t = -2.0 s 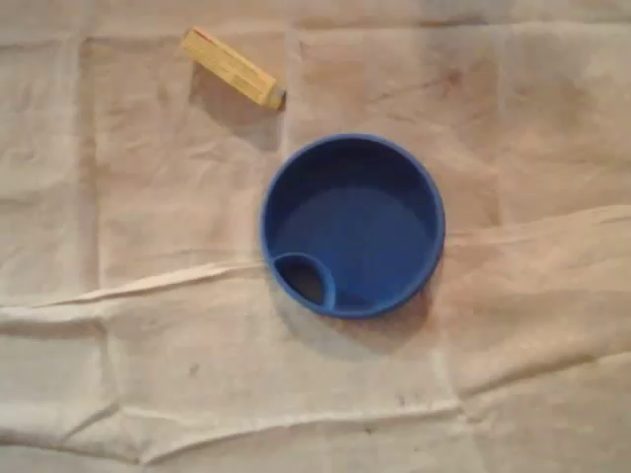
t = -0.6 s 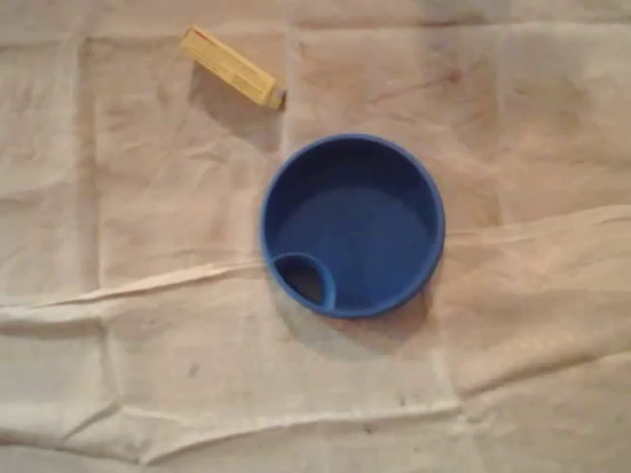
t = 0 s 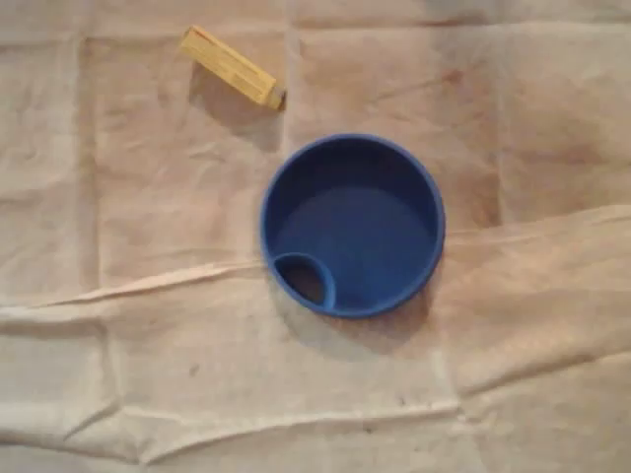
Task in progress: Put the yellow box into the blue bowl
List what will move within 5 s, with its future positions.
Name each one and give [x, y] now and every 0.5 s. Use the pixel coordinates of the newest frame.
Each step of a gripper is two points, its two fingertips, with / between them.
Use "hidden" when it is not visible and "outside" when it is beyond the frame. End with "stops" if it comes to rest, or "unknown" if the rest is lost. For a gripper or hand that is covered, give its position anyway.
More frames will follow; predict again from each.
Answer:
black gripper: outside outside outside outside outside [214, 32]/[240, 22] [205, 55]/[248, 33] [198, 83]/[252, 37] [204, 109]/[259, 44] [223, 122]/[265, 56] [236, 123]/[269, 62]

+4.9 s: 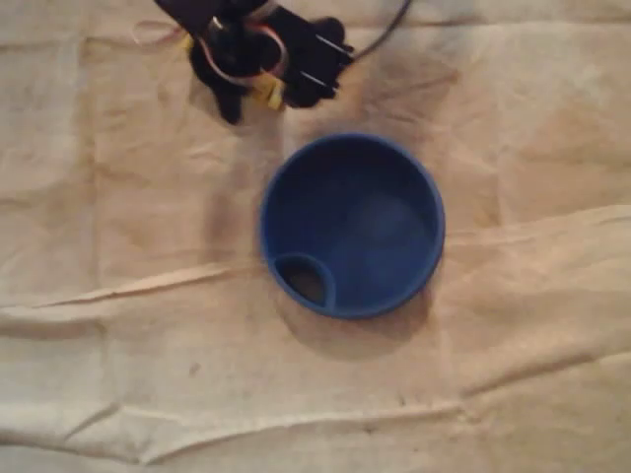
yellow box: [234, 69] [234, 69] [235, 69] [242, 62] [230, 54] [204, 30] [227, 43] [302, 116] [310, 171] [344, 210] [364, 226]
black gripper: [234, 123]/[268, 61] [245, 121]/[274, 67] [255, 118]/[279, 72] [268, 96]/[279, 73] [254, 88]/[267, 65] [238, 54]/[251, 35] [271, 63]/[283, 45] [353, 131]/[359, 113] [356, 183]/[361, 165] [393, 216]/[392, 193] [408, 235]/[400, 197]

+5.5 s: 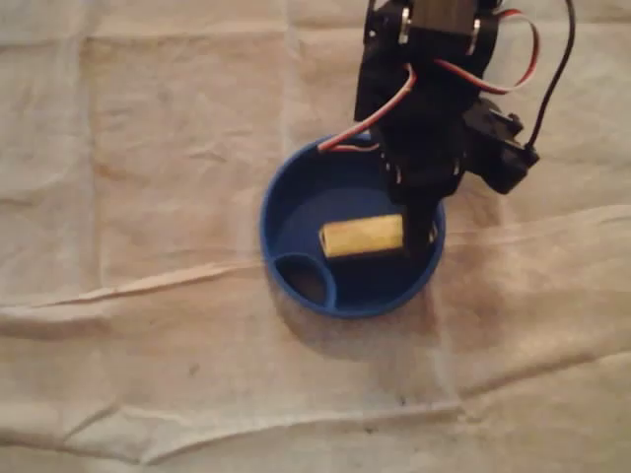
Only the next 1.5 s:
black gripper: [416, 252]/[400, 197] [396, 193]/[390, 158] outside outside

